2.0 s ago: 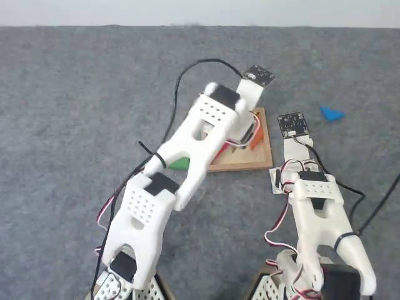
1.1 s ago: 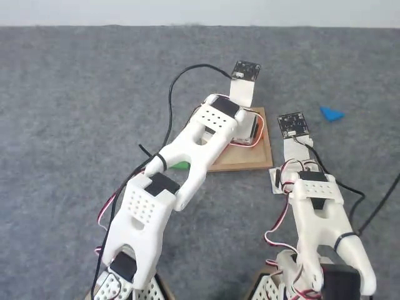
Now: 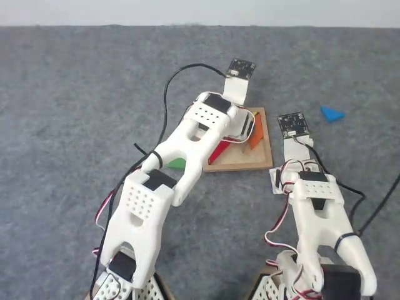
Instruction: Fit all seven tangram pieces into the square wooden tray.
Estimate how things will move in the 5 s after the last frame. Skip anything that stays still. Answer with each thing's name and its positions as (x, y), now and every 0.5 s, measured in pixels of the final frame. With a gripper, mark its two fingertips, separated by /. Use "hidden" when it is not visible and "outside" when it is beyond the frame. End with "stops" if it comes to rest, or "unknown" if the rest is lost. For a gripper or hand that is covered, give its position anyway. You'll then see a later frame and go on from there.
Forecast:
green square: (180, 159) (180, 159) (180, 159) (180, 159) (180, 159) hidden (180, 159) (180, 158) hidden hidden (184, 148)
left gripper: (229, 136)/(238, 137) (210, 135)/(221, 137) (191, 134)/(205, 137) (158, 152)/(181, 156) (162, 154)/(187, 158) (168, 155)/(193, 162) (171, 155)/(194, 162) (169, 151)/(188, 156) (170, 150)/(188, 156) (172, 150)/(193, 158) (171, 145)/(191, 153)

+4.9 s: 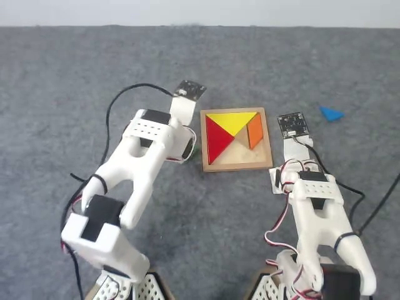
left gripper: (171, 146)/(191, 154) (170, 142)/(189, 151) (168, 139)/(186, 148) (164, 130)/(182, 139) (169, 142)/(191, 158) (176, 141)/(193, 159) (176, 136)/(191, 151) (182, 142)/(196, 159) (180, 146)/(193, 163) (202, 140)/(214, 156) (232, 143)/(245, 159)

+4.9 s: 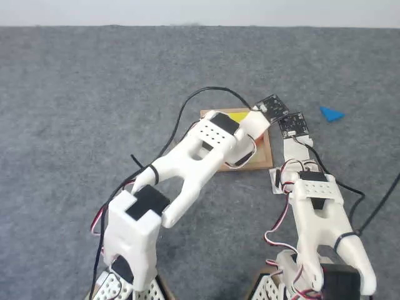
square wooden tray: (235, 139) (235, 139) (235, 139) (235, 139) (235, 139) (235, 139) (235, 139) (235, 139) (235, 139) (233, 136) (227, 129)
large red triangle: hidden hidden hidden hidden (217, 139) (217, 139) (217, 139) (217, 139) (217, 139) (215, 134) (209, 123)
left gripper: (232, 143)/(244, 159) (234, 143)/(248, 159) (227, 139)/(241, 155) (186, 136)/(199, 146) (145, 134)/(158, 136) (126, 148)/(140, 148) (122, 173)/(137, 174) (120, 187)/(136, 189) stops
right gripper: (290, 174)/(296, 173) (289, 174)/(296, 174) (289, 174)/(295, 174) (289, 174)/(295, 174) (289, 174)/(295, 174) (279, 167)/(285, 166) (263, 154)/(269, 152) (261, 142)/(267, 141) (266, 144)/(272, 143) (258, 147)/(264, 145) (241, 141)/(247, 139)

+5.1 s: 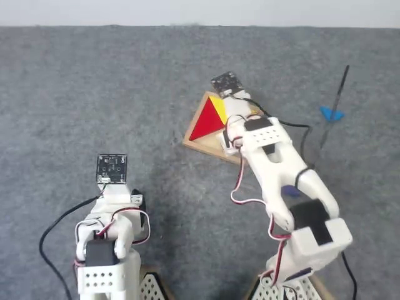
square wooden tray: (226, 128) (225, 127) (225, 126) (225, 125) (225, 125) (226, 125) (225, 126) (233, 144) (237, 154) stops
large red triangle: (208, 121) (207, 119) (207, 118) (208, 116) (208, 116) (208, 116) (208, 118) (216, 140) (219, 150) (216, 146) (216, 146)
large yellow triangle: (231, 112) (231, 112) (232, 111) (233, 109) (233, 109) (233, 109) (233, 111) (236, 127) (238, 136) stops
orange parallelogram: (248, 129) (247, 128) hidden hidden (247, 126) hidden hidden hidden hidden hidden (257, 149)
green square: hidden (226, 144) (225, 143) (223, 142) (223, 142) (219, 137) (217, 138) (230, 157) (234, 167) (226, 165) hidden
right gripper: (238, 140)/(244, 137) (219, 134)/(225, 131) (222, 133)/(227, 130) (234, 134)/(239, 132) (238, 146)/(244, 144) (235, 142)/(241, 139) (234, 144)/(239, 141) (247, 157)/(253, 154) (249, 165)/(255, 161) (235, 165)/(241, 161) (219, 169)/(224, 164)

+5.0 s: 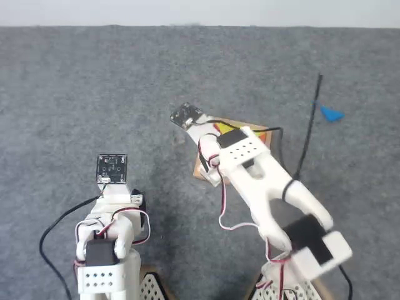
right gripper: (219, 169)/(224, 164) (228, 161)/(234, 157) (265, 147)/(273, 141) (302, 134)/(313, 125) (325, 126)/(337, 114) (325, 125)/(337, 111) (324, 125)/(336, 111) (323, 128)/(333, 115) (322, 130)/(332, 118) (321, 132)/(331, 121) (319, 133)/(328, 123)

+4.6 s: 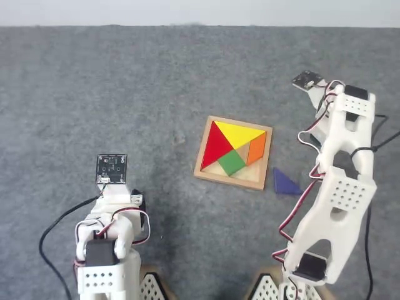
small blue triangle: hidden hidden hidden hidden hidden hidden (215, 160) (215, 164) (217, 168) (211, 169) (196, 173)
right gripper: (321, 132)/(331, 122) (319, 133)/(328, 123) (316, 134)/(325, 124) (308, 131)/(317, 121) (259, 146)/(268, 137) (218, 160)/(228, 153) (205, 149)/(219, 149) (201, 141)/(216, 142) (212, 145)/(224, 140) (223, 160)/(230, 154) (218, 165)/(225, 159)

